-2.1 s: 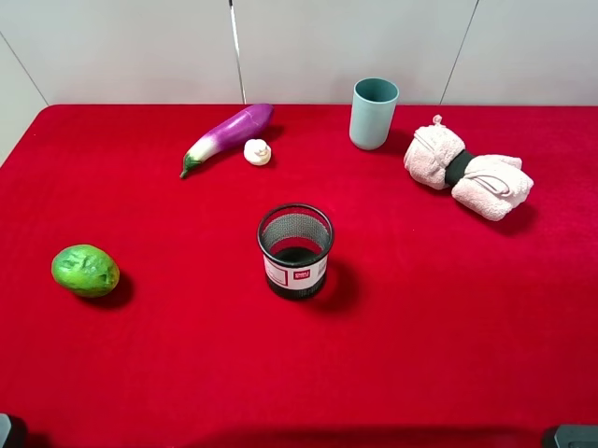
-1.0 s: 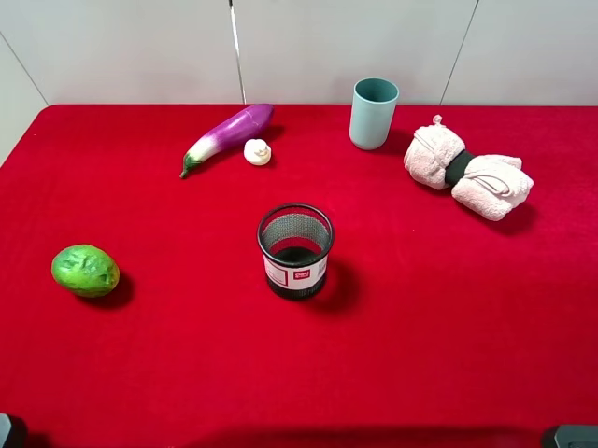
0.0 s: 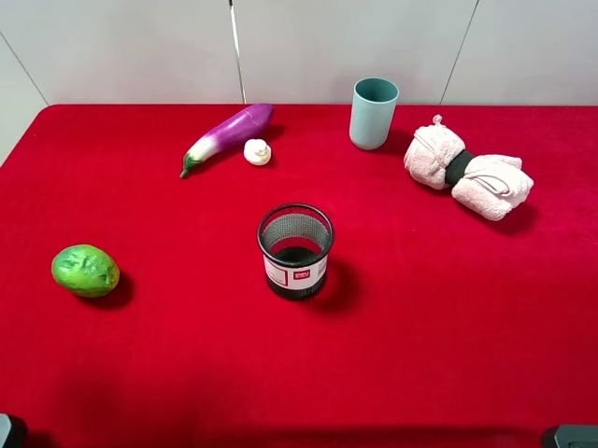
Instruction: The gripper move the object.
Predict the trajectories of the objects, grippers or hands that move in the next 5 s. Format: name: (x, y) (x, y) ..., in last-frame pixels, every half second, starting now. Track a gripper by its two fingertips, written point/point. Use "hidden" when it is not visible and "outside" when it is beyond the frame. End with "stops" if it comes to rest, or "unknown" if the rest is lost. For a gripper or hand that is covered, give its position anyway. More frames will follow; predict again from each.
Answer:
green lime: (85, 271) (85, 271) (85, 271) (85, 271) (85, 271) (85, 271) (85, 271) (88, 274) (84, 268) (76, 237) (96, 206)
black robot gripper: outside (19, 273)/(1, 222) (32, 277)/(17, 224) (55, 286)/(46, 227) (78, 295)/(74, 230) (87, 304)/(84, 237) (92, 313)/(89, 246) (92, 305)/(90, 254) (89, 300)/(87, 248) (88, 272)/(83, 217) (115, 241)/(108, 185)

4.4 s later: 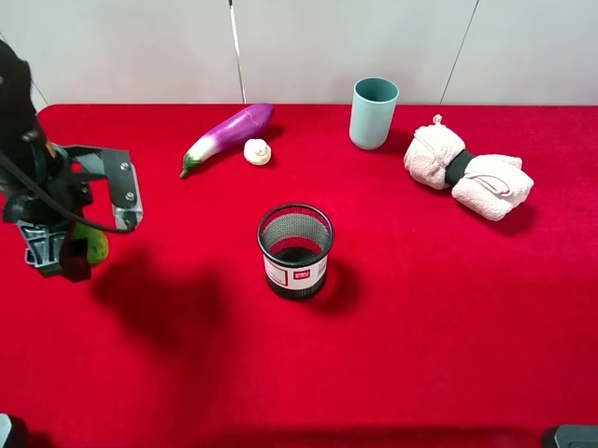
green lime: (72, 243) (92, 212) (111, 181) (131, 151) (218, 141) (300, 144) (348, 162) (379, 188) (401, 216) (401, 237) (391, 251)
black robot gripper: (82, 278)/(79, 223) (109, 247)/(103, 192) (136, 217)/(127, 160) (163, 186)/(151, 129) (247, 179)/(232, 123) (323, 183)/(306, 127) (371, 199)/(352, 145) (402, 224)/(381, 172) (420, 249)/(399, 200) (418, 269)/(398, 221) (406, 283)/(387, 235)

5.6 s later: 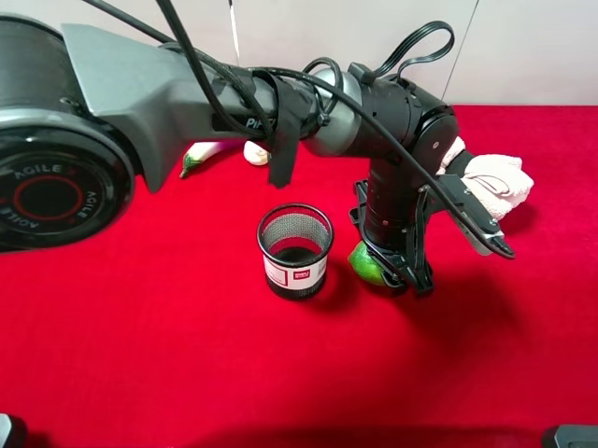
black robot gripper: (397, 293)/(377, 245) (397, 295)/(376, 243) (402, 295)/(375, 227) (424, 265)/(393, 195) (439, 232)/(402, 158) (446, 199)/(402, 119) (334, 213)/(291, 112) (222, 226)/(179, 105) (94, 264)/(69, 118) outside outside

